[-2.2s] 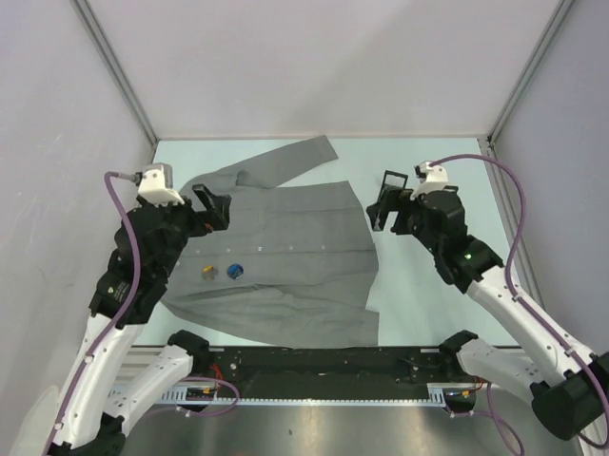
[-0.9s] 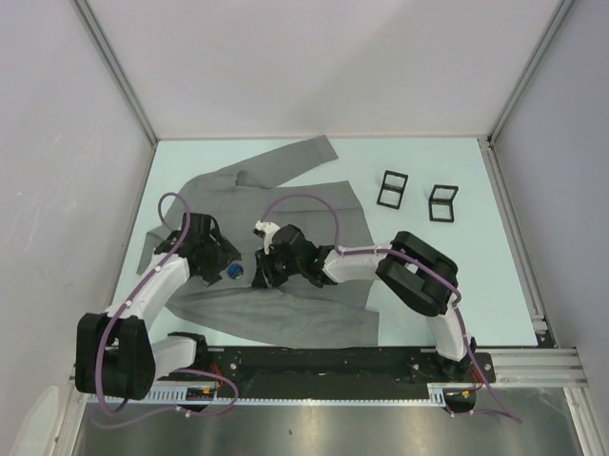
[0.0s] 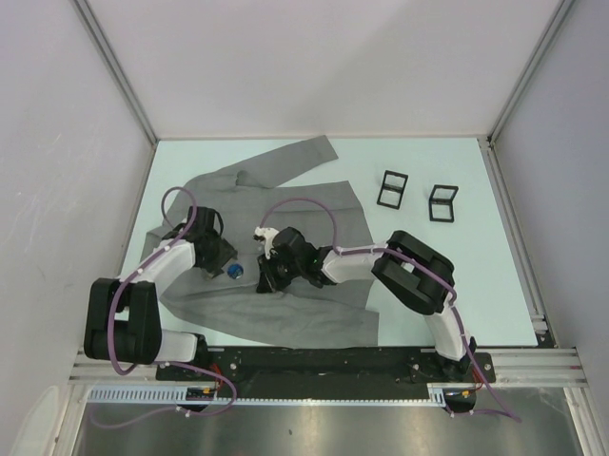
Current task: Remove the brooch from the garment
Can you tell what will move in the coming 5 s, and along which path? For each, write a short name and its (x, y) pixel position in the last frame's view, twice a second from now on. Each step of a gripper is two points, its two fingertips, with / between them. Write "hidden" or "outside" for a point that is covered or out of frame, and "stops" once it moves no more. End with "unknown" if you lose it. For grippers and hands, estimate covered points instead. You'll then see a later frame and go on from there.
robot's right gripper: (258, 290)/(259, 289) (253, 287)/(257, 284) (244, 273)/(247, 271) (245, 287)/(245, 287) (247, 286)/(247, 286) (249, 284)/(249, 284) (248, 283)/(249, 282) (250, 270)/(255, 268) (246, 268)/(251, 266) (244, 271)/(248, 270) (243, 272)/(243, 272)

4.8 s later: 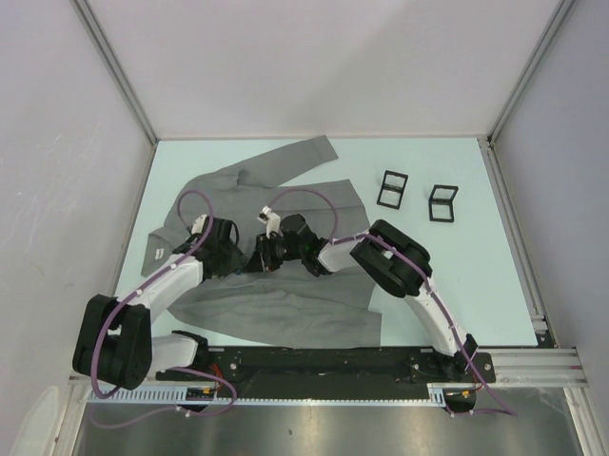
robot's left gripper: (233, 268)/(243, 261) (236, 268)/(241, 263) (221, 282)/(232, 267) (229, 278)/(233, 269) (229, 270)/(229, 270) (229, 274)/(229, 274) (228, 286)/(232, 279) (223, 284)/(232, 270) (224, 276)/(227, 271) stops

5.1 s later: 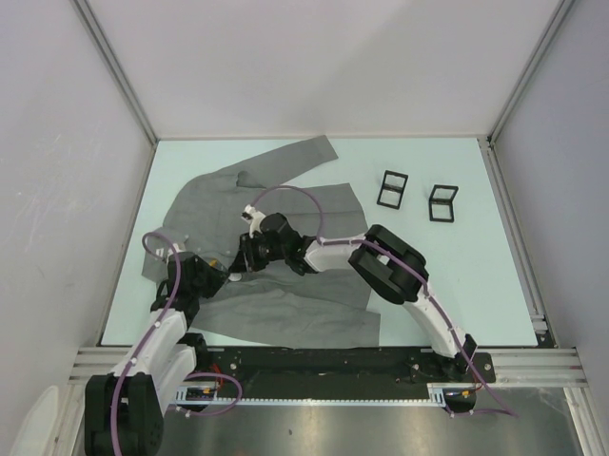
robot's right gripper: (231, 270)/(232, 269) (233, 271)/(233, 271) (233, 272)/(233, 272) (234, 272)/(234, 272) (235, 272)/(235, 272) (237, 273)/(239, 270) (237, 273)/(240, 267) (242, 273)/(244, 269) (246, 274)/(253, 268) (244, 274)/(247, 272) (237, 275)/(241, 272)

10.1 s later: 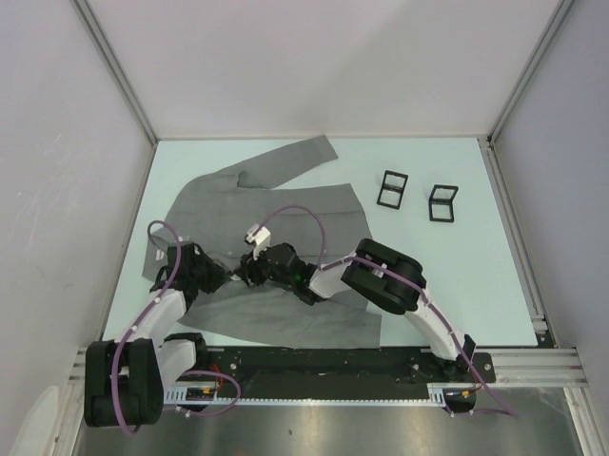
round blue brooch with white back: (235, 276) (234, 275) (234, 275) (235, 276) (235, 277) (236, 278) (235, 278) (234, 274) (233, 270) (226, 274) (218, 277)
robot's left gripper: (229, 273)/(229, 273) (227, 271)/(227, 271) (228, 271)/(228, 271) (230, 273)/(230, 273) (230, 274)/(230, 274) (230, 275)/(230, 275) (230, 275)/(230, 275) (228, 270)/(228, 270) (218, 273)/(225, 264) (208, 273)/(220, 255) (199, 263)/(215, 242)
robot's right gripper: (238, 274)/(247, 266) (247, 276)/(260, 264) (249, 282)/(256, 272) (242, 286)/(251, 271) (234, 285)/(239, 274) (236, 284)/(239, 277) (234, 281)/(238, 275) (232, 275)/(232, 275) (236, 268)/(236, 268) (231, 275)/(231, 275) (222, 275)/(222, 275)

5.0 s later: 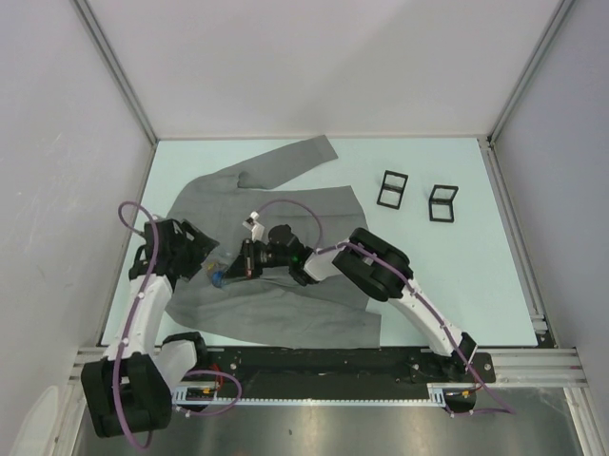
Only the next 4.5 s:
round blue brooch with white back: (218, 279) (223, 257) (303, 234) (310, 243) (312, 241) (312, 242) (307, 240) (311, 246) stops
robot's left gripper: (201, 265)/(215, 244) (195, 249)/(212, 230) (254, 245)/(269, 231) (289, 251)/(299, 235) (304, 249)/(311, 239) (310, 242)/(310, 242) (304, 239)/(304, 239) (310, 246)/(310, 246) (312, 251)/(312, 251) (312, 251)/(312, 251)
robot's right gripper: (223, 276)/(223, 276) (227, 253)/(227, 253) (310, 241)/(310, 241) (313, 247)/(313, 247) (313, 245)/(313, 245) (309, 256)/(316, 244) (322, 272)/(341, 259) (324, 255)/(335, 248) (324, 246)/(329, 242) (317, 251)/(317, 250)

